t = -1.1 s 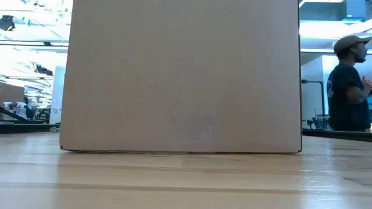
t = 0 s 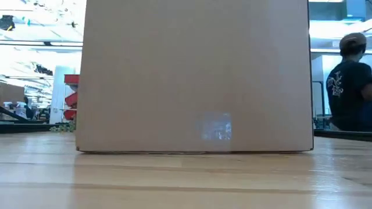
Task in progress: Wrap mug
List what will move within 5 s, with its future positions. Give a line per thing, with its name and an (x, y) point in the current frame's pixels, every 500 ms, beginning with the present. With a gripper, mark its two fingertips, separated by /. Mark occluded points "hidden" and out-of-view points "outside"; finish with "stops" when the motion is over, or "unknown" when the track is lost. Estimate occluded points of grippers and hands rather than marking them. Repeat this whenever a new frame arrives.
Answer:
brown cardboard box: (196, 65) (187, 65) (196, 65) (210, 65) (216, 65) stops
left gripper: outside outside outside outside outside outside outside outside (97, 11)/(92, 14) (94, 23)/(90, 26) (92, 35)/(88, 38)
right gripper: outside outside outside outside outside outside outside (336, 9)/(344, 4) (330, 20)/(334, 16) (315, 36)/(318, 31) (301, 53)/(302, 45)

